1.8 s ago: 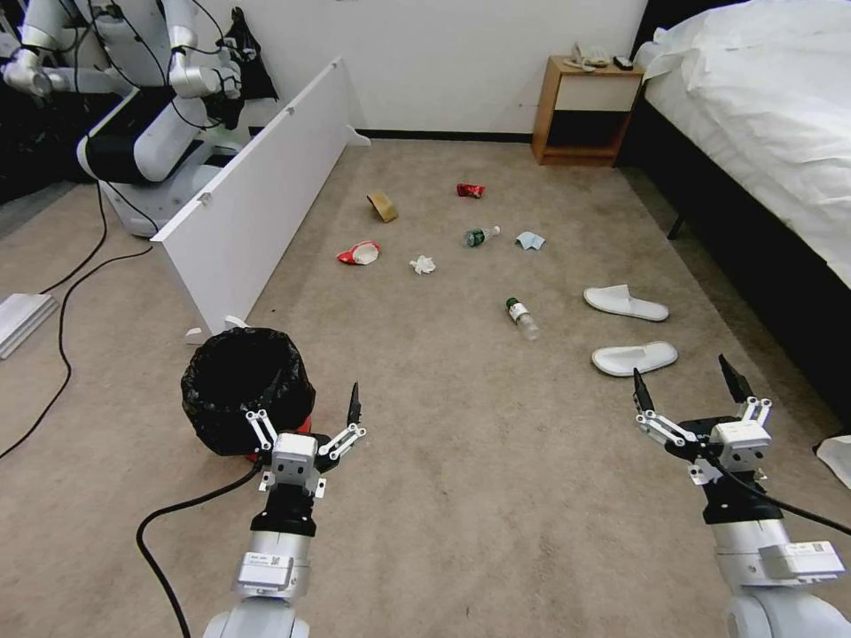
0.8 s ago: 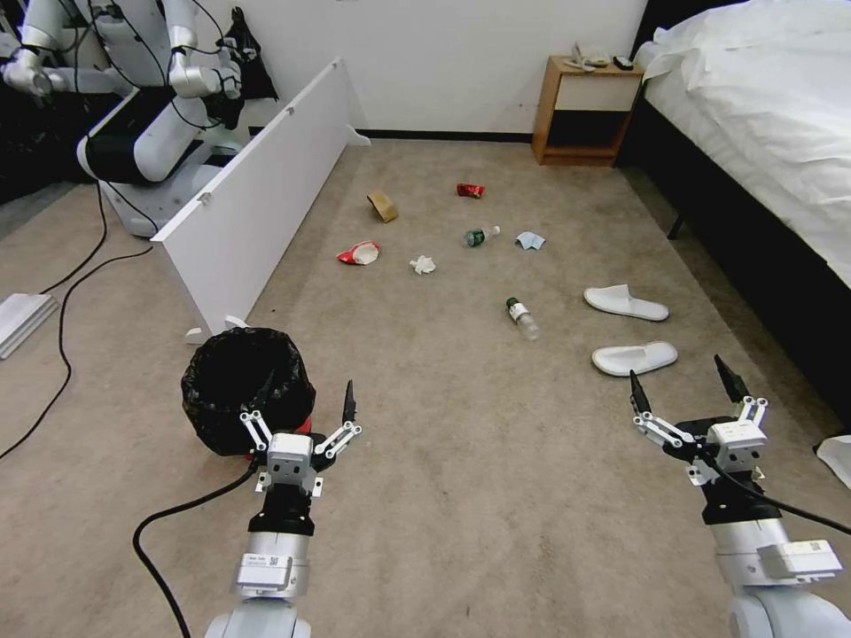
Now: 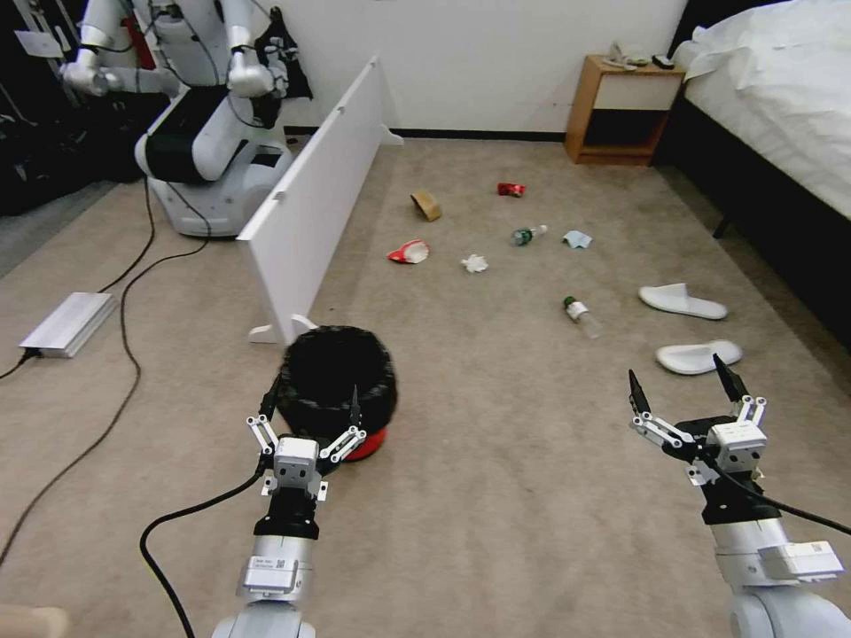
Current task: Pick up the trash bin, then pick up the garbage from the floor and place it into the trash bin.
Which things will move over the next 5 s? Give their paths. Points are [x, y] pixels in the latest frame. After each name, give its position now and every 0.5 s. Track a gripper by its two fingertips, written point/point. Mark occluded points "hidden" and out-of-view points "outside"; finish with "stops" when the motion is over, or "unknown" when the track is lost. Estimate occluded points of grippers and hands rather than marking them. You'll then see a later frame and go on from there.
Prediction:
trash bin with black liner: [335, 392] [377, 394] [411, 395] [412, 395] [411, 442] [411, 479] [411, 476] [411, 473] [411, 473] [410, 484] [410, 488]
robot's left gripper: [278, 383]/[356, 393] [276, 380]/[353, 390] [268, 376]/[346, 383] [271, 378]/[350, 386] [275, 382]/[352, 391] [286, 391]/[359, 405] [280, 398]/[348, 411] [268, 368]/[333, 380] [294, 387]/[354, 390] [282, 380]/[342, 379] [276, 377]/[337, 377]
robot's right gripper: [717, 361]/[633, 376] [718, 361]/[634, 374] [718, 360]/[634, 372] [718, 361]/[634, 374] [714, 360]/[631, 375] [730, 357]/[646, 370] [750, 369]/[668, 379] [784, 379]/[700, 383] [794, 361]/[710, 365] [754, 344]/[681, 352] [746, 351]/[673, 358]

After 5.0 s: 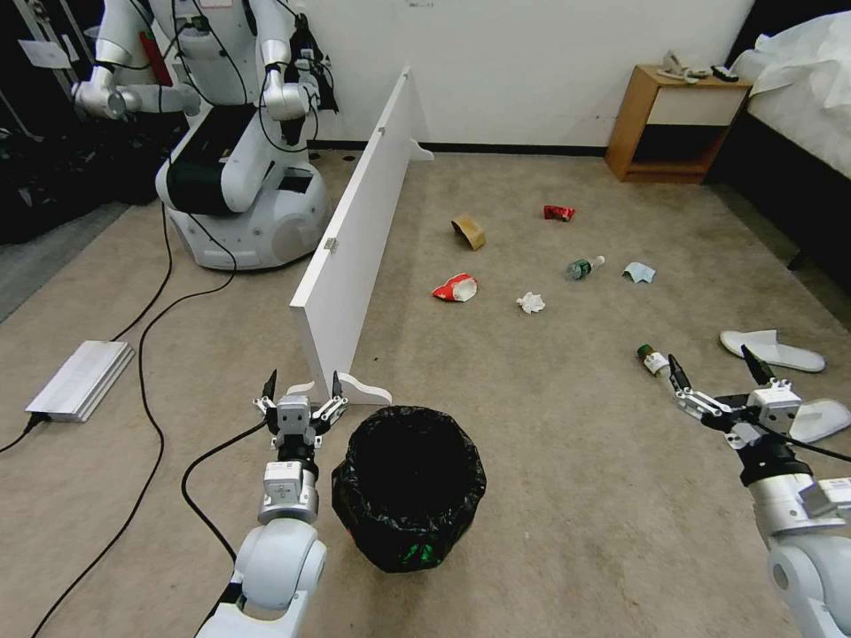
robot's left gripper: [276, 377]/[337, 377] [275, 383]/[335, 384] [242, 362]/[302, 357] [285, 436]/[341, 430] [339, 455]/[393, 446] [346, 449]/[400, 434] [341, 452]/[393, 432] [342, 456]/[393, 434] [336, 472]/[386, 449] [336, 476]/[385, 451] [333, 478]/[381, 454]
robot's right gripper: [746, 351]/[673, 358] [748, 350]/[675, 360] [738, 365]/[665, 374] [736, 379]/[663, 387] [740, 391]/[666, 398] [739, 397]/[667, 402] [730, 406]/[660, 410] [724, 406]/[655, 410] [718, 408]/[651, 411] stops

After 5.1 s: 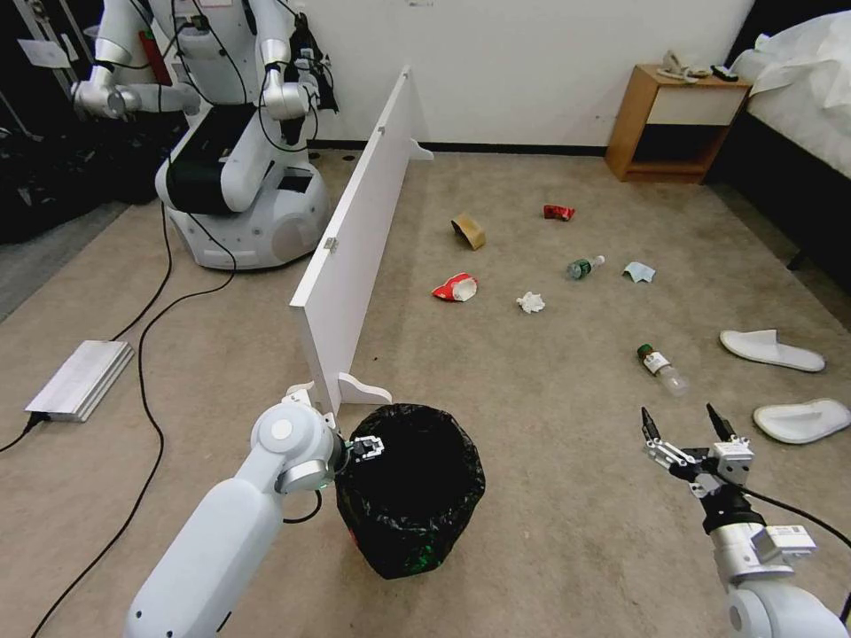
trash bin with black liner: [411, 488] [418, 486] [419, 482] [418, 483] [418, 485] [424, 477] [439, 447] [437, 440] [439, 440] [433, 437] [429, 429]
robot's left gripper: [333, 478]/[380, 454] [350, 474]/[374, 462] [366, 472]/[366, 471] [364, 475]/[365, 475] [358, 486]/[359, 486] [367, 463]/[368, 463] [382, 428]/[382, 428] [380, 424]/[381, 424] [381, 423]/[381, 423] [377, 421]/[377, 421] [373, 415]/[373, 415]
robot's right gripper: [711, 409]/[646, 411] [710, 407]/[645, 408] [711, 406]/[646, 408] [711, 405]/[646, 407] [714, 404]/[648, 405] [735, 400]/[664, 401] [758, 398]/[681, 401] [748, 397]/[674, 401] [746, 397]/[672, 402] stops

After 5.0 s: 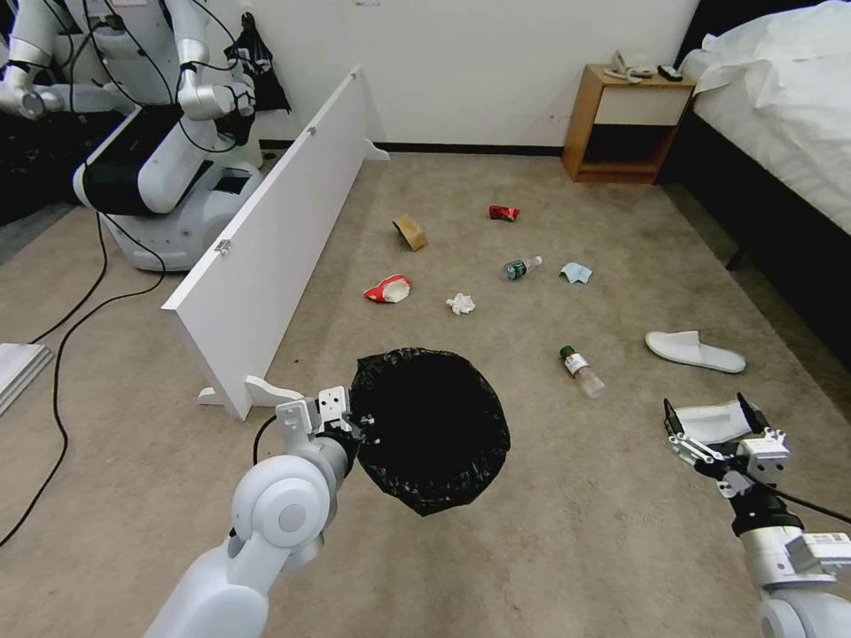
trash bin with black liner: [429, 429] [430, 429] [431, 429] [431, 430] [431, 430] [430, 430] [428, 428] [428, 428] [428, 428] [416, 433] [400, 437]
robot's left gripper: [373, 415]/[373, 415] [374, 414]/[374, 414] [376, 414]/[376, 414] [376, 414]/[376, 414] [375, 416]/[375, 416] [374, 414]/[374, 414] [373, 413]/[373, 413] [372, 414]/[372, 414] [372, 414]/[372, 414] [360, 419]/[360, 419] [346, 422]/[346, 422]
robot's right gripper: [742, 399]/[668, 403] [735, 399]/[663, 403] [734, 398]/[663, 402] [734, 398]/[662, 402] [728, 396]/[658, 402] [730, 397]/[659, 402] [733, 396]/[662, 401] [731, 397]/[660, 402] [729, 396]/[658, 402] [711, 392]/[645, 402] [691, 382]/[630, 395]

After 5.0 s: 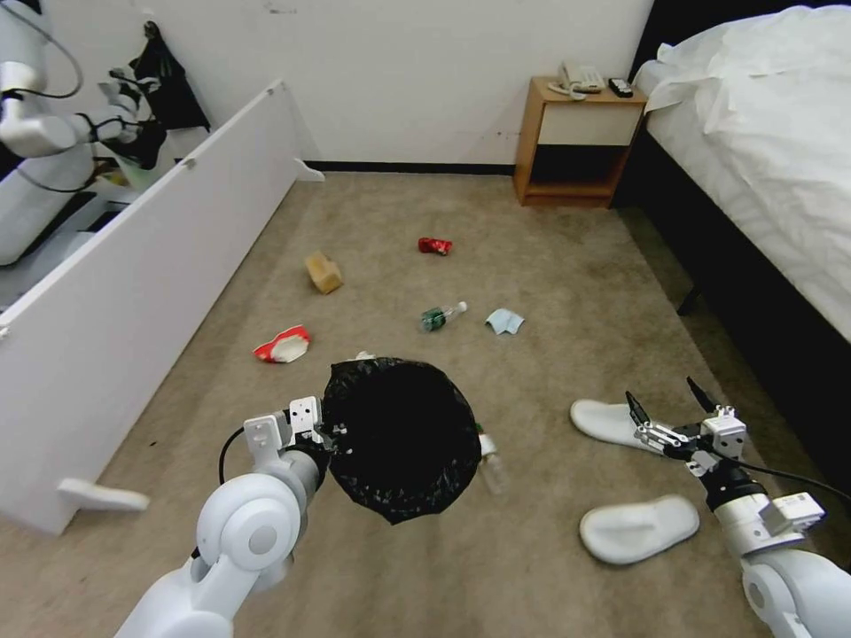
trash bin with black liner: [400, 437] [394, 435] [386, 445] [383, 453] [374, 447] [379, 452] [375, 447] [371, 441] [367, 436] stops
robot's left gripper: [346, 422]/[346, 422] [339, 416]/[340, 415] [325, 428]/[325, 428] [325, 441]/[325, 441] [318, 437]/[318, 437] [322, 441]/[323, 441] [325, 440]/[325, 440] [311, 433]/[311, 433] [309, 429]/[310, 429] stops
robot's right gripper: [691, 382]/[630, 395] [698, 400]/[635, 409] [717, 383]/[657, 408] [676, 381]/[654, 433] [670, 495]/[674, 558] [678, 515]/[677, 571] [673, 450]/[674, 502] [643, 451]/[654, 499] [644, 465]/[657, 511] [633, 475]/[644, 519] [625, 486]/[635, 531]

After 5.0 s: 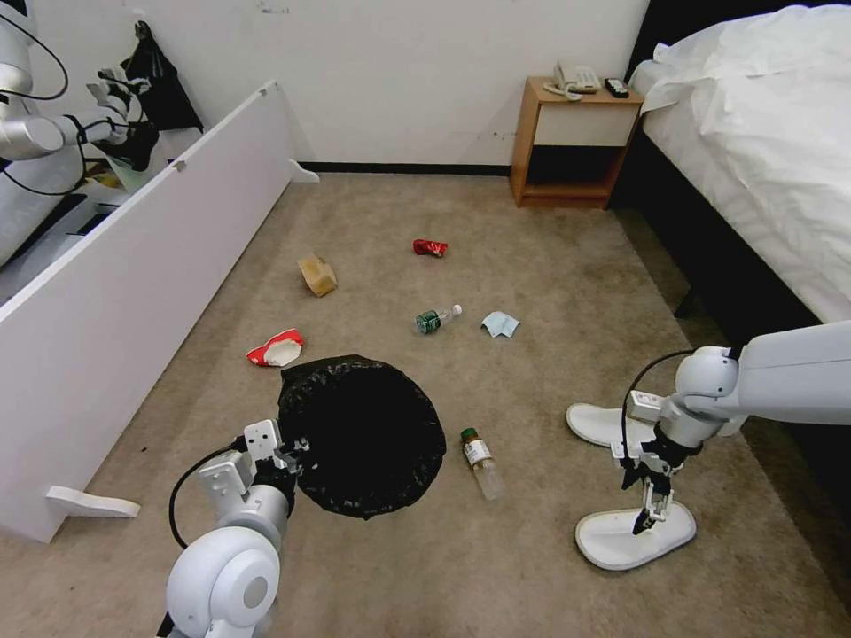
robot's right gripper: [625, 486]/[635, 531] [633, 489]/[643, 533] [626, 477]/[635, 519] [622, 487]/[632, 529] [622, 494]/[631, 536] [620, 490]/[629, 531] [606, 493]/[615, 534] [605, 499]/[615, 541] [602, 501]/[611, 542] [598, 502]/[607, 543] [597, 512]/[602, 538]

